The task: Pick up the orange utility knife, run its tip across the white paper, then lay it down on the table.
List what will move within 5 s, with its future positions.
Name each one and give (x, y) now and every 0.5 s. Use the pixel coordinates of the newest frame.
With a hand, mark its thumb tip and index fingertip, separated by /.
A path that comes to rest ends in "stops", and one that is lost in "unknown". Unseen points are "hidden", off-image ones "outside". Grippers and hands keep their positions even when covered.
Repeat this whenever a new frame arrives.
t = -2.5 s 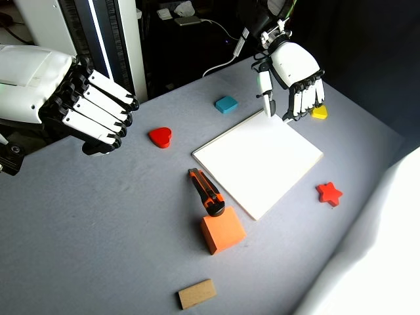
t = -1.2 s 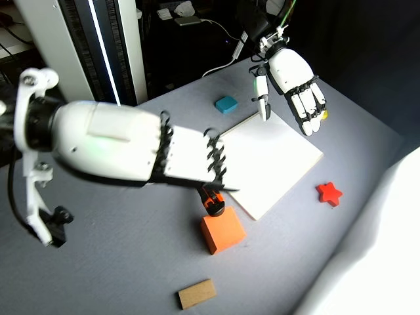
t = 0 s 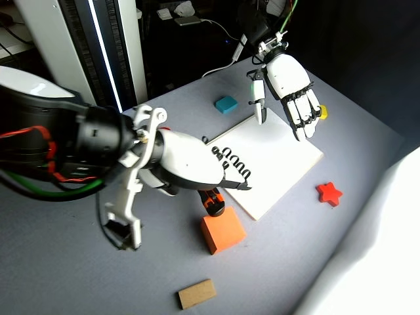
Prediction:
orange and black utility knife: (207, 192) (207, 192) (207, 192) (207, 192) (207, 192) (207, 192) (207, 192) (209, 188) (198, 191) (201, 188) (213, 173)
orange cube: (223, 230) (223, 230) (223, 230) (223, 230) (223, 230) (223, 230) (223, 230) (223, 228) (196, 246) stops
left robot hand: (174, 191)/(231, 161) (184, 196)/(234, 166) (185, 201)/(234, 170) (188, 202)/(235, 173) (189, 205)/(235, 177) (190, 208)/(234, 182) (191, 206)/(231, 184) (200, 199)/(231, 182) (197, 205)/(210, 188) (199, 203)/(214, 184) (214, 187)/(229, 165)

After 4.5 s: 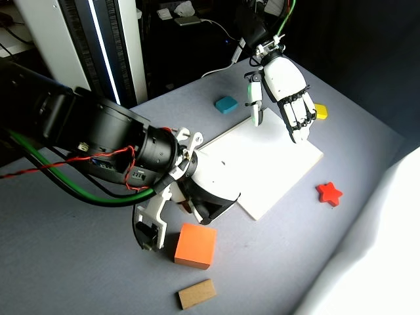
orange and black utility knife: (201, 188) (213, 173) hidden (228, 159) (234, 147) (231, 145) (226, 147) (221, 149) (211, 152) hidden hidden
left robot hand: (199, 203)/(214, 184) (214, 187)/(229, 165) (218, 180)/(231, 154) (231, 192)/(243, 160) (254, 179)/(249, 151) (255, 174)/(245, 149) (250, 174)/(240, 149) (243, 175)/(234, 150) (226, 182)/(224, 154) (222, 197)/(230, 172) (192, 195)/(203, 172)

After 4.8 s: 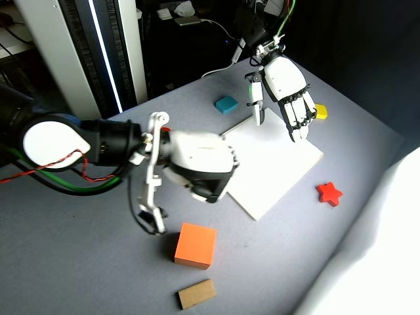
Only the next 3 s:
orange and black utility knife: hidden (175, 177) (180, 171) (185, 175) (181, 182) (177, 183) (177, 183)
left robot hand: (202, 192)/(213, 169) (177, 199)/(188, 176) (187, 187)/(216, 170) (185, 199)/(225, 172) (173, 191)/(209, 166) (150, 164)/(175, 165) (121, 140)/(135, 171)
right robot hand: (259, 125)/(295, 141) (259, 125)/(295, 142) (259, 125)/(295, 142) (259, 125)/(295, 142) (259, 124)/(292, 141) (254, 121)/(278, 137) (245, 119)/(256, 129)

